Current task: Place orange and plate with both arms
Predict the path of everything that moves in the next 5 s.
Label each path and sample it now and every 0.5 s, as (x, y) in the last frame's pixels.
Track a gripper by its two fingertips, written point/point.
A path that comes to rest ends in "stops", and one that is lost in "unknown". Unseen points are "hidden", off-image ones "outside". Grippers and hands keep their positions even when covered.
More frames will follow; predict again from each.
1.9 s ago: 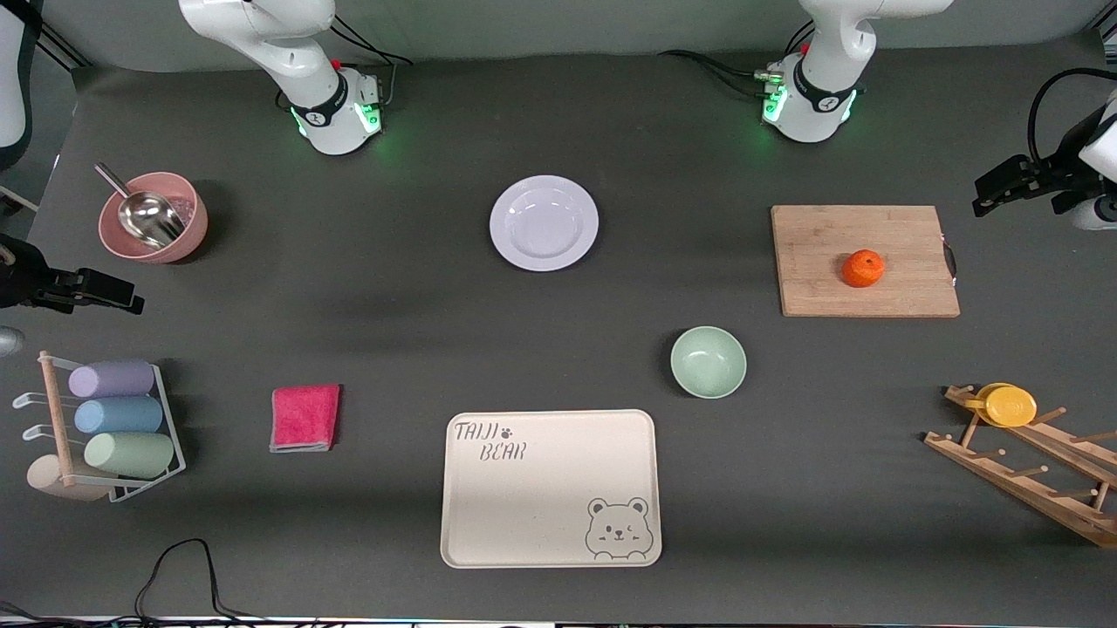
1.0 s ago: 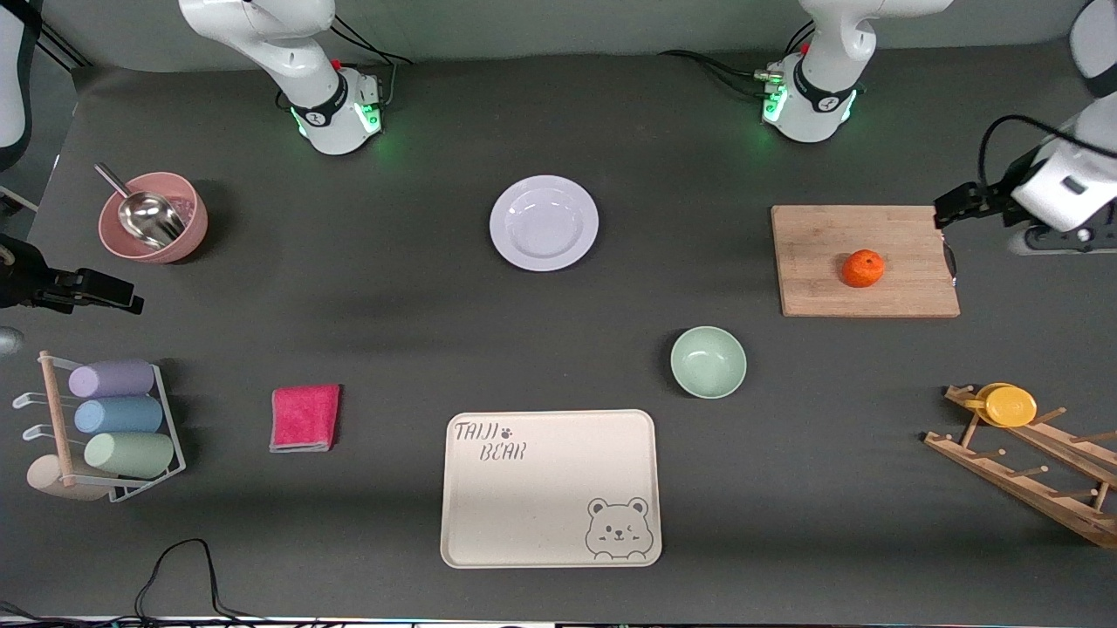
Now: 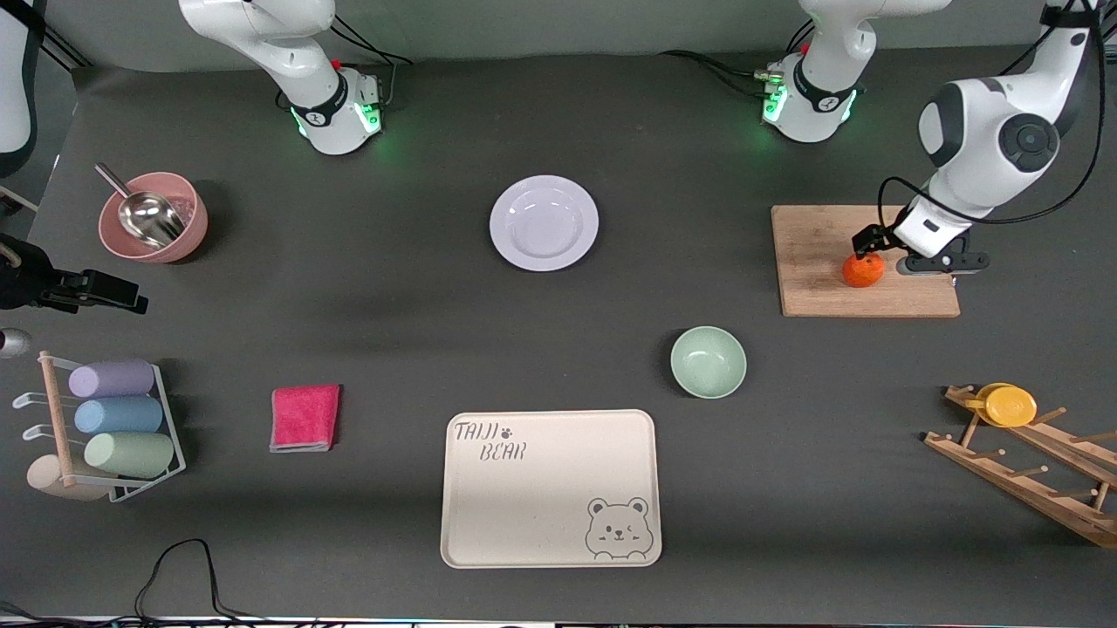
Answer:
orange: (862, 269) (862, 269) (862, 269) (866, 270) (851, 253) (729, 212) (612, 189) (551, 199) (538, 215) hidden (536, 215)
robot's left gripper: (861, 255)/(909, 253) (849, 263)/(895, 263) (846, 265)/(889, 266) (850, 268)/(884, 269) (842, 251)/(879, 249) (708, 212)/(745, 203) (575, 177)/(610, 168) (528, 209)/(559, 201) (521, 216)/(551, 209) (517, 236)/(559, 226) (591, 279)/(640, 262)
robot's right gripper: (80, 306)/(143, 307) (78, 306)/(140, 307) (78, 306)/(141, 307) (93, 303)/(154, 304) (164, 285)/(221, 286) (239, 266)/(291, 267) (294, 235)/(335, 234) (363, 234)/(388, 222) (395, 237)/(408, 222) (416, 254)/(424, 239) (444, 257)/(451, 243)

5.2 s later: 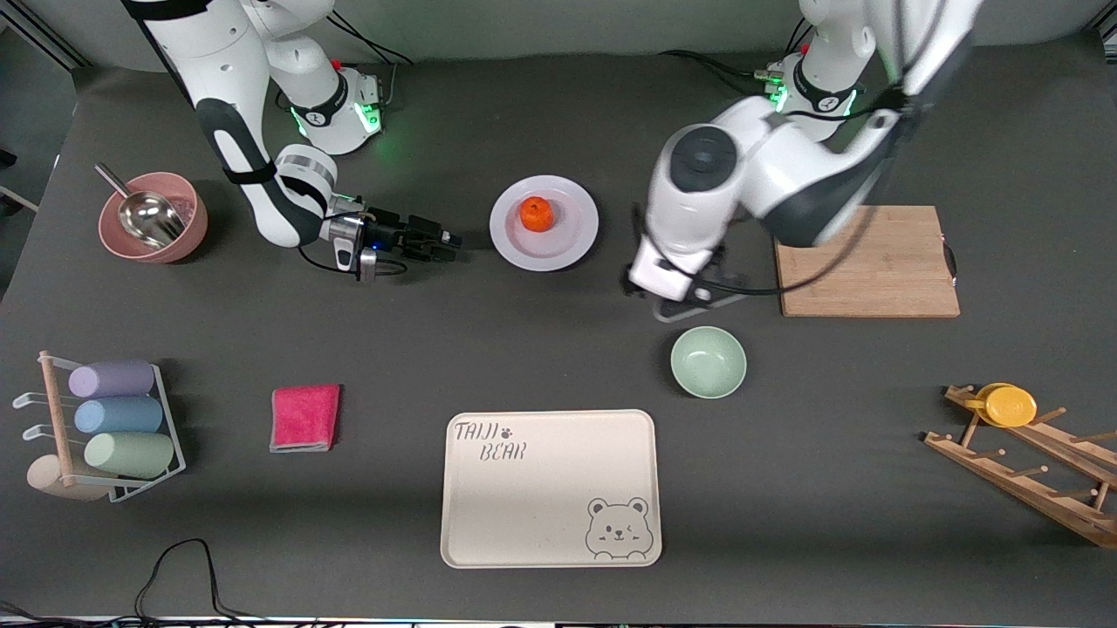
orange: (536, 215) (536, 215) (536, 215) (536, 215) (537, 214) (540, 214) (538, 219) (525, 209) (517, 254) (509, 330) (519, 424)
lavender plate: (543, 223) (543, 223) (543, 223) (543, 223) (544, 223) (547, 224) (545, 231) (534, 221) (525, 268) (517, 346) (526, 441)
robot's left gripper: (639, 291)/(691, 274) (808, 333)/(864, 312) (950, 319)/(1018, 299) (1067, 290)/outside (1024, 240)/(1101, 230) (1017, 221)/(1093, 218) (1013, 222)/(1089, 221) (1001, 205)/(1075, 205) (999, 191)/(1077, 192) (1010, 183)/(1089, 183) (1008, 184)/(1087, 183)
robot's right gripper: (454, 256)/(460, 243) (474, 251)/(477, 242) (480, 245)/(483, 235) (493, 235)/(497, 224) (500, 227)/(502, 224) (502, 226)/(502, 225) (501, 235)/(501, 234) (484, 222)/(484, 221) (469, 257)/(469, 256) (455, 348)/(455, 348) (460, 446)/(460, 446)

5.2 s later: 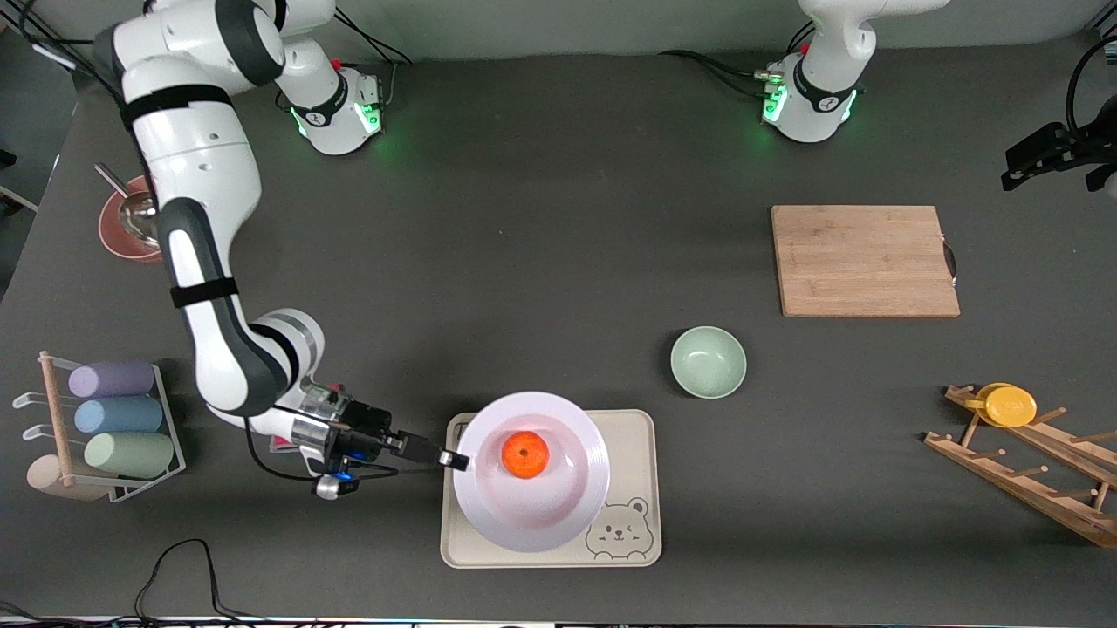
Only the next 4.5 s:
orange: (525, 454) (541, 472) stops
lavender plate: (531, 471) (546, 488) (546, 478) stops
robot's left gripper: (1008, 184)/(1087, 183) (1011, 196)/(1090, 195) (1003, 198)/(1080, 197) (997, 199)/(1072, 199) (995, 204)/(1071, 204) stops
robot's right gripper: (470, 466)/(470, 466) (489, 480)/(489, 480) (494, 473)/(494, 472) (496, 471)/(499, 469) (484, 471)/(489, 467) (443, 464)/(453, 463) (356, 419)/(380, 414) (216, 355)/(264, 344) (144, 305)/(203, 304) (96, 283)/(158, 286)

